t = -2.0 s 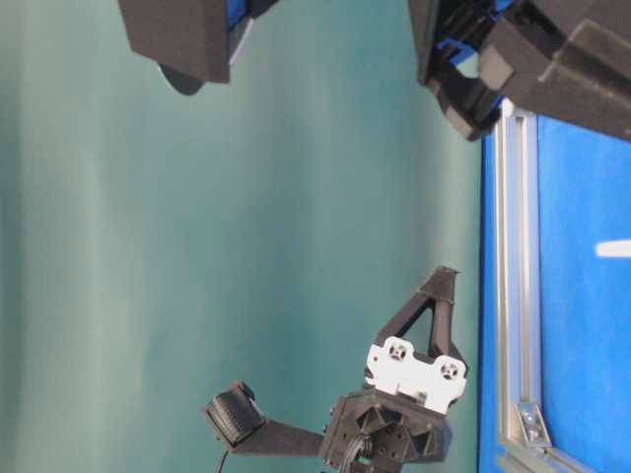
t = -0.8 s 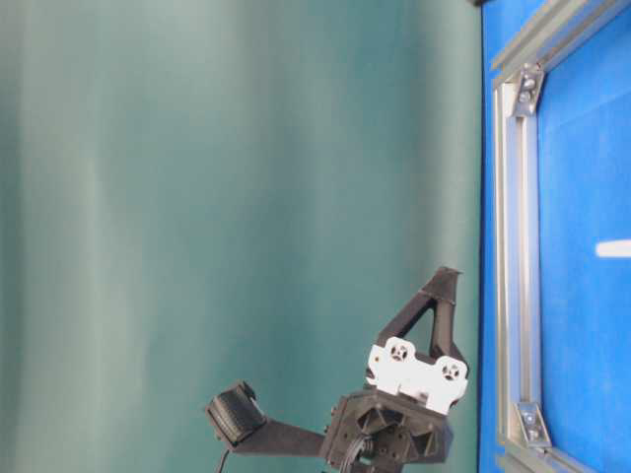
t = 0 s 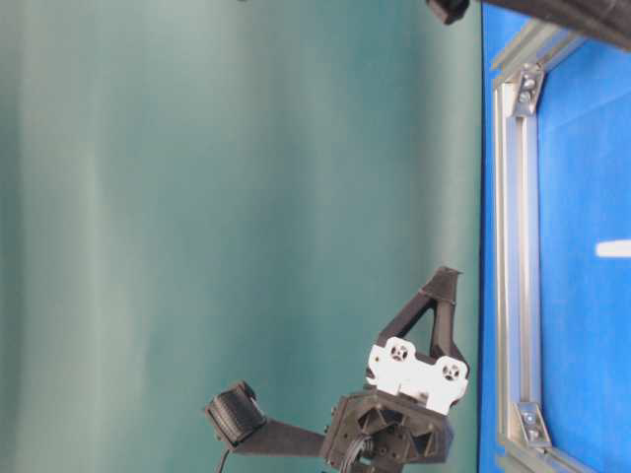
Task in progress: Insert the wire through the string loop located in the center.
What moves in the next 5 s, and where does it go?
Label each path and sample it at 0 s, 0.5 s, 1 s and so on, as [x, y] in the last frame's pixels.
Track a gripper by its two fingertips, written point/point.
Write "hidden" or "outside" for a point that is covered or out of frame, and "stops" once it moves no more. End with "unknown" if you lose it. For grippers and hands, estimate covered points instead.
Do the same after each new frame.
left gripper: [447, 268]/[456, 271] [447, 268]/[456, 271] [447, 268]/[456, 271] [447, 268]/[456, 271] [447, 268]/[456, 271] [447, 268]/[456, 271] [450, 267]/[459, 270] [453, 266]/[461, 269] [480, 255]/[490, 259] [586, 300]/[603, 309] [603, 311]/[622, 322]
right gripper: outside [605, 77]/[619, 74] [605, 77]/[619, 74] [605, 77]/[619, 74] [605, 77]/[619, 74] [607, 89]/[620, 86] [617, 150]/[625, 148] [627, 212]/[629, 210] [629, 236]/[629, 235] stops

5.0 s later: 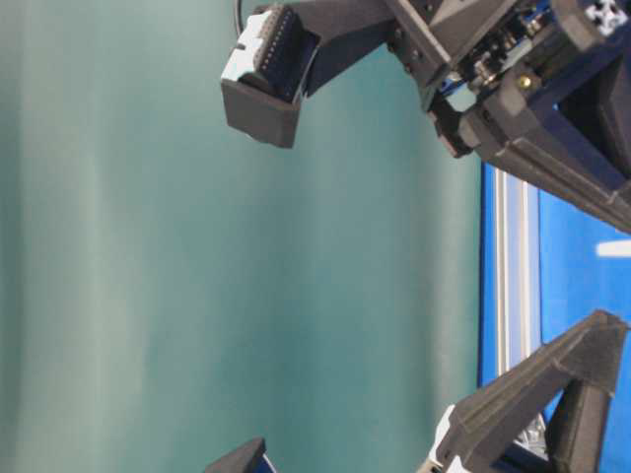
left gripper: [603, 311]/[622, 322] [598, 313]/[629, 329] [594, 305]/[629, 315] [629, 313]/[629, 330] [629, 307]/[629, 326] [629, 308]/[629, 326] [629, 311]/[629, 318] [629, 313]/[629, 319] [629, 312]/[629, 317] [629, 330]/[629, 336] outside
right gripper: [629, 236]/[629, 235] [629, 236]/[629, 235] [629, 236]/[629, 235] [629, 236]/[629, 235] [629, 236]/[629, 235] [629, 236]/[629, 235] [629, 236]/[629, 235] [629, 236]/[629, 232] [629, 236]/[629, 219] [620, 236]/[629, 204] [624, 233]/[629, 195]

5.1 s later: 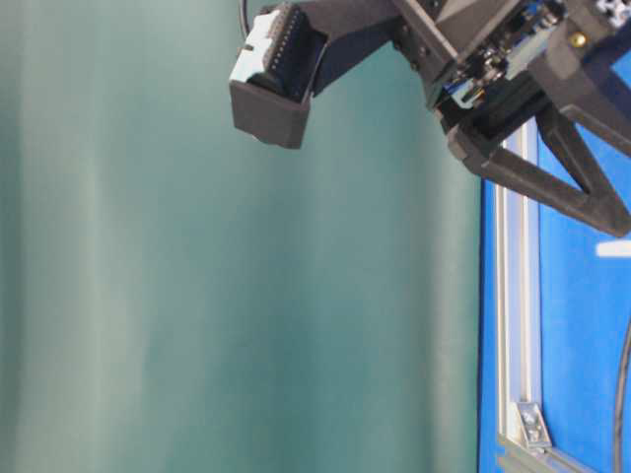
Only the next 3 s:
black USB wire: [620, 399] [624, 443] hidden hidden hidden hidden hidden
right gripper: [625, 233]/[629, 194] [624, 235]/[629, 199] [609, 238]/[629, 203] [594, 240]/[629, 206] [562, 239]/[612, 207] [464, 227]/[515, 196] [427, 222]/[478, 191]

